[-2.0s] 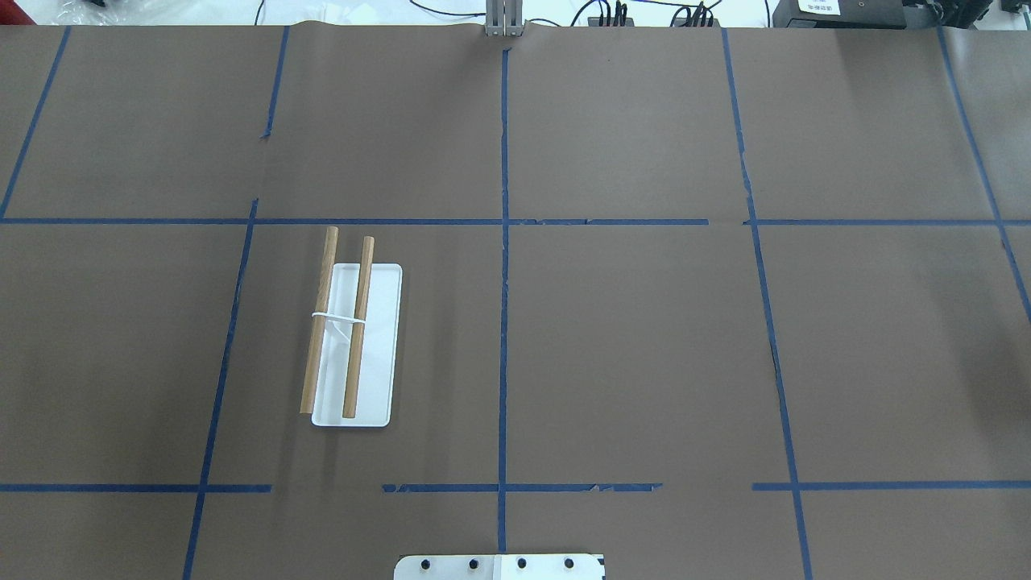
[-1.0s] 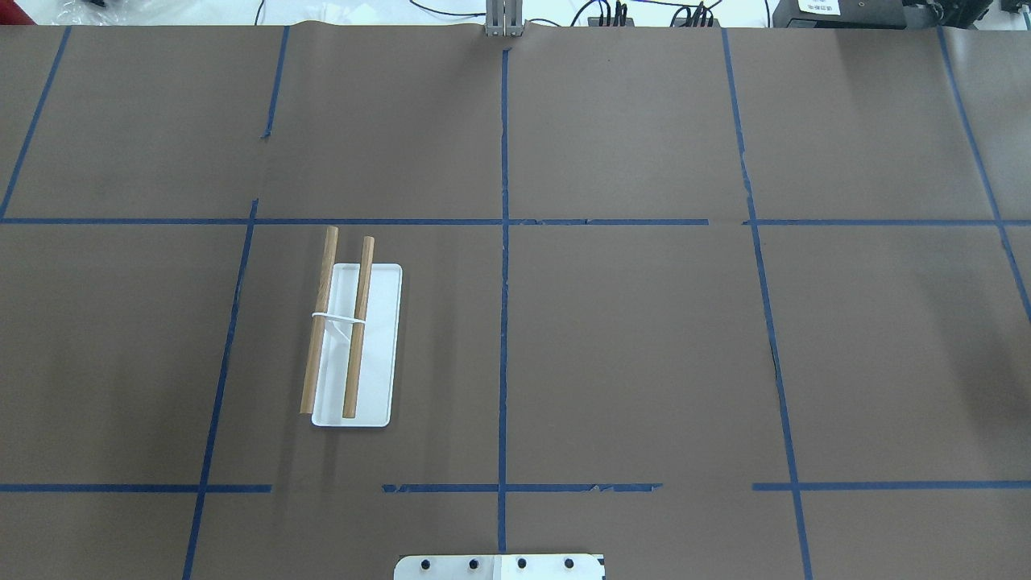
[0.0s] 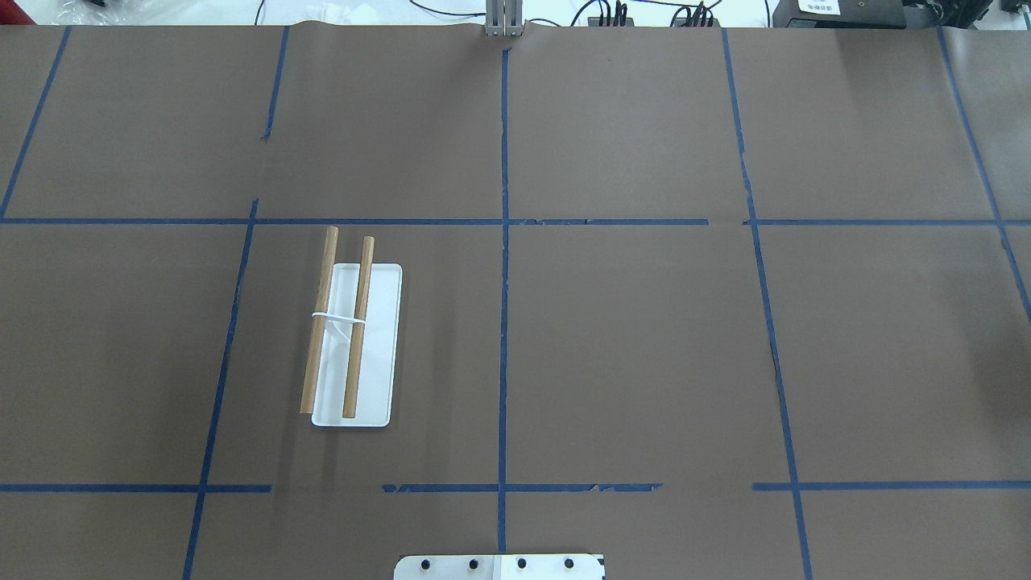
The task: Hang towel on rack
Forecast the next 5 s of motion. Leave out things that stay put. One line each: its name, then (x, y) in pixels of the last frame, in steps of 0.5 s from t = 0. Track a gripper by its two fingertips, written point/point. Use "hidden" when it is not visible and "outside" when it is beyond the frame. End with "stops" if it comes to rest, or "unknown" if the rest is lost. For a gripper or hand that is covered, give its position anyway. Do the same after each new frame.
purple towel: hidden hidden hidden hidden hidden hidden hidden hidden (1021, 206) (903, 217) (698, 236)

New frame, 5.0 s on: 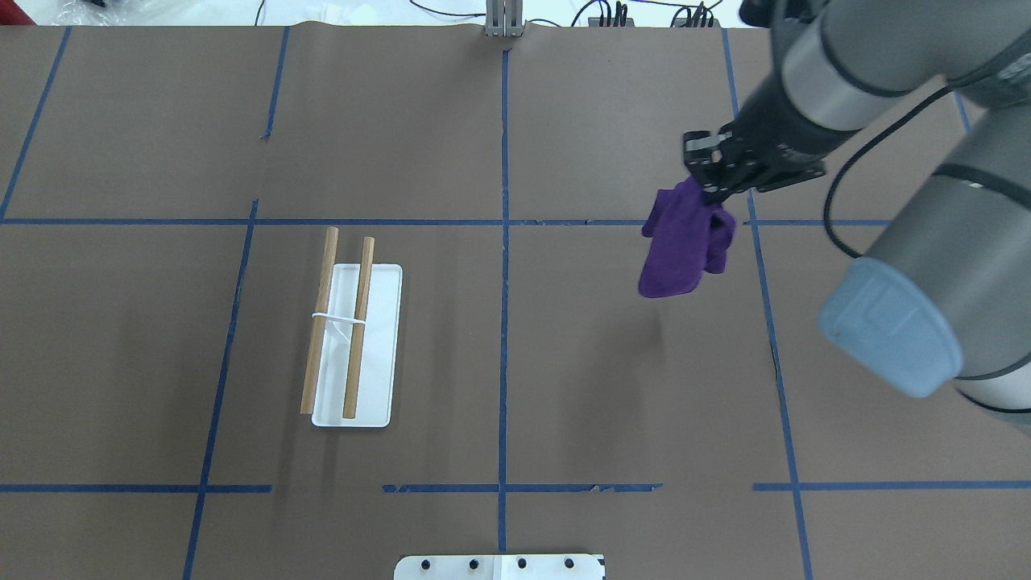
purple towel: (686, 237) (536, 268) (363, 269) (342, 294) hidden hidden (338, 337) stops
black robot gripper: (698, 188)/(709, 197) (534, 228)/(545, 230) (361, 235)/(372, 233) (312, 269)/(321, 262) (312, 321)/(319, 312) (305, 336)/(328, 308) (306, 301)/(367, 255) (457, 207)/(543, 209) (711, 172)/(796, 168) (893, 154)/(968, 135) outside

